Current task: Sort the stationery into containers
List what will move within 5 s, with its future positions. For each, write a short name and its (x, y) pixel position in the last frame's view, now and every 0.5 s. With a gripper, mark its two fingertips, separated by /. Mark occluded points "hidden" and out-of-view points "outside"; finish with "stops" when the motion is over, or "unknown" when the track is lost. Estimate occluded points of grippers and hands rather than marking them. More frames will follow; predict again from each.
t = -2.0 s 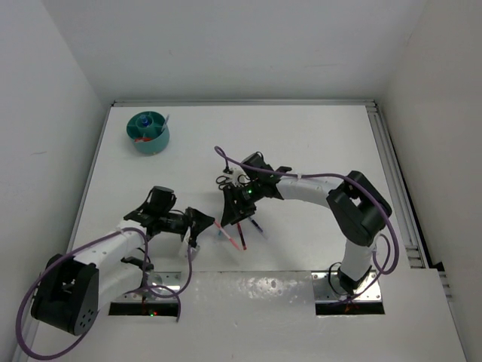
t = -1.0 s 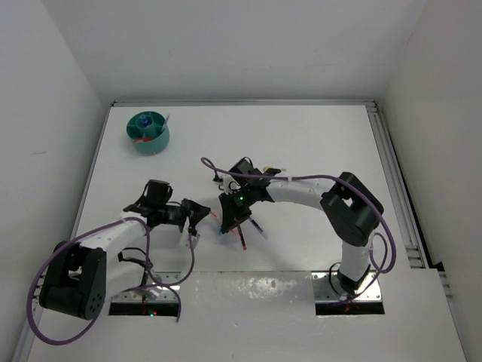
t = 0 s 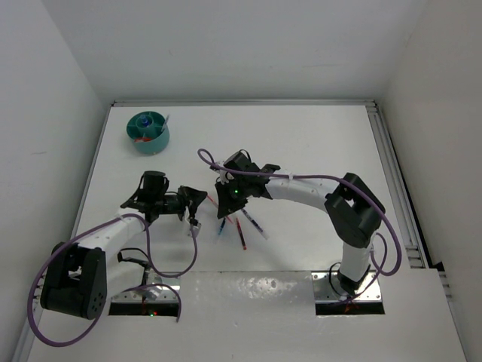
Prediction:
pink pen: (220, 209) (220, 207) (221, 202) (218, 184) (222, 171) (225, 159) (222, 159) (219, 159) (221, 160) hidden (149, 127)
robot's left gripper: (208, 195)/(207, 197) (208, 193)/(208, 195) (210, 191)/(210, 193) (217, 201)/(217, 203) (215, 179)/(212, 190) (210, 159)/(216, 175) (209, 154)/(218, 165) (219, 155)/(222, 159) (223, 157)/(225, 160) (164, 116)/(167, 117) (149, 112)/(152, 113)
robot's right gripper: (220, 214)/(222, 214) (220, 212)/(222, 212) (222, 210)/(224, 210) (220, 194)/(221, 194) (227, 193)/(229, 192) (228, 174)/(230, 173) (226, 175)/(227, 173) (222, 174)/(223, 173) (221, 175)/(223, 173) (218, 182)/(240, 166) (223, 187)/(245, 171)

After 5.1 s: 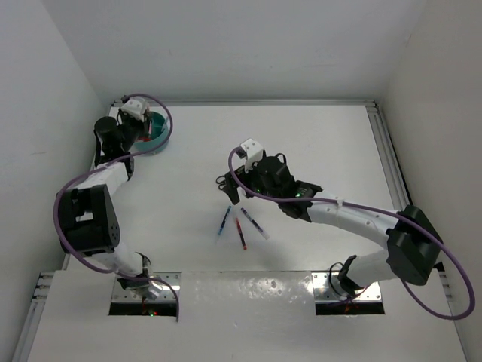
pink pen: (149, 127) (153, 125) hidden (161, 127) stops
robot's left gripper: (148, 110)/(152, 112) (154, 113)/(156, 115) (154, 119)/(161, 123) (155, 113)/(164, 119) (192, 128)/(199, 135) (219, 209)/(225, 216) (220, 216)/(213, 226) (223, 237)/(211, 244) (222, 229)/(214, 233) (225, 227)/(223, 228) (230, 209)/(228, 212)
robot's right gripper: (225, 187)/(247, 171) (226, 187)/(247, 173) (226, 185)/(248, 171) (227, 186)/(249, 172) (252, 190)/(276, 179) (275, 210)/(302, 205) (279, 218)/(306, 215) (279, 222)/(305, 218) (280, 222)/(306, 219) (281, 220)/(308, 217) (283, 220)/(310, 217)

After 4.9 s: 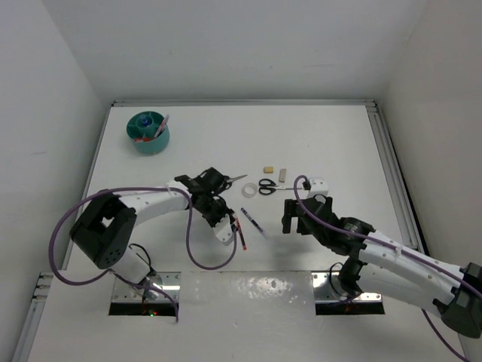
light blue pen: hidden (200, 139) (160, 116) (150, 112) (152, 115) hidden hidden hidden hidden (157, 125) (157, 125)
dark blue pen: (255, 223) (255, 223) (255, 223) (255, 223) (255, 223) (255, 223) (255, 223) (255, 223) (255, 221) (256, 220) (250, 213)
robot's left gripper: (230, 220)/(228, 222) (217, 156)/(218, 159) (147, 95)/(150, 96) (150, 107)/(153, 108) (152, 114)/(155, 115) (149, 116)/(158, 120) (150, 97)/(159, 103) (217, 186)/(222, 195) (213, 195)/(223, 197) (196, 179)/(207, 180) (214, 176)/(220, 190)
robot's right gripper: (283, 219)/(310, 217) (279, 219)/(306, 214) (265, 211)/(290, 203) (260, 197)/(286, 189) (260, 190)/(285, 182) (261, 192)/(286, 184) (262, 190)/(287, 182) (278, 205)/(303, 202) (267, 226)/(283, 220) (261, 232)/(266, 230) (257, 225)/(258, 224)

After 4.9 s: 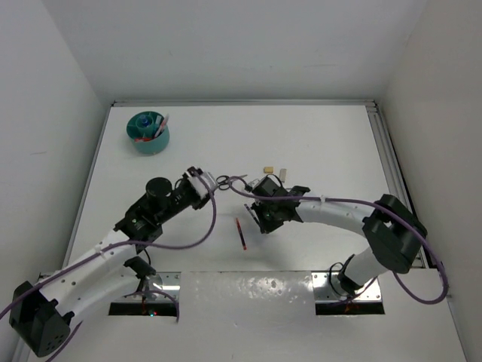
dark blue pen: (255, 218) (233, 198) (225, 200) (217, 193) (202, 176) (172, 140) (153, 117) (155, 123) (156, 124) (159, 126) (160, 127)
robot's left gripper: (209, 174)/(217, 185) (229, 190)/(227, 205) (228, 194)/(226, 202) (224, 198)/(224, 200) (192, 160)/(195, 162) (146, 102)/(149, 103) (154, 117)/(157, 118) (155, 123)/(157, 124) (154, 124)/(157, 126) (151, 121)/(157, 124) (169, 103)/(173, 110)
robot's right gripper: (263, 230)/(264, 229) (238, 208)/(239, 207) (233, 213)/(234, 212) (224, 215)/(244, 203) (263, 170)/(289, 159) (257, 175)/(282, 162) (249, 164)/(274, 151) (250, 165)/(275, 152) (251, 166)/(276, 154) (251, 164)/(276, 152) (256, 168)/(283, 158)

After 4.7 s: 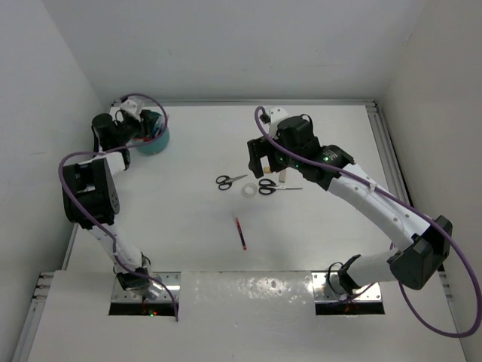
red pen: (240, 231) (240, 231) (240, 231) (236, 226) (221, 197) (208, 172) (201, 176) (189, 171) (170, 147) (148, 115) (154, 120)
robot's left gripper: (151, 111)/(158, 115) (209, 172)/(212, 178) (159, 160)/(167, 160) (148, 162)/(156, 160) (181, 166)/(189, 168) (199, 173)/(206, 182) (196, 168)/(203, 172) (198, 167)/(199, 168) (146, 118)/(150, 119) (150, 104)/(152, 106) (156, 122)/(158, 124)
robot's right gripper: (251, 165)/(277, 152) (273, 193)/(295, 187) (243, 243)/(255, 235) (240, 240)/(241, 240) (230, 205)/(230, 204) (215, 185)/(216, 184) (209, 187)/(210, 186) (203, 192)/(207, 189) (214, 195)/(236, 179) (234, 188)/(257, 175) (234, 181)/(257, 170)

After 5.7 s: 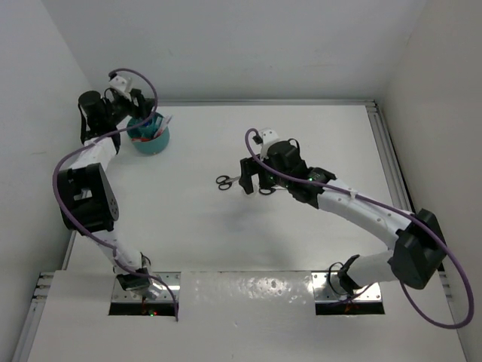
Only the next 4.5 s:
clear tape roll: (249, 190) (249, 190) (249, 190) (249, 190) (249, 190) (249, 190) (247, 193) (245, 195) (240, 187) hidden
robot's left gripper: (142, 90)/(156, 99) (240, 132)/(247, 139) (248, 176)/(253, 182) (246, 182)/(248, 185) (248, 183)/(251, 186) (249, 182)/(251, 185) (244, 184)/(248, 190) (242, 186)/(245, 191) (241, 190)/(243, 191) (109, 96)/(113, 97)
robot's right gripper: (241, 181)/(265, 170) (288, 196)/(316, 194) (301, 204)/(329, 206) (304, 206)/(332, 211) (305, 206)/(333, 211) (307, 205)/(335, 210) (308, 206)/(336, 211) (308, 206)/(336, 211) (310, 207)/(338, 212) (304, 203)/(332, 207)

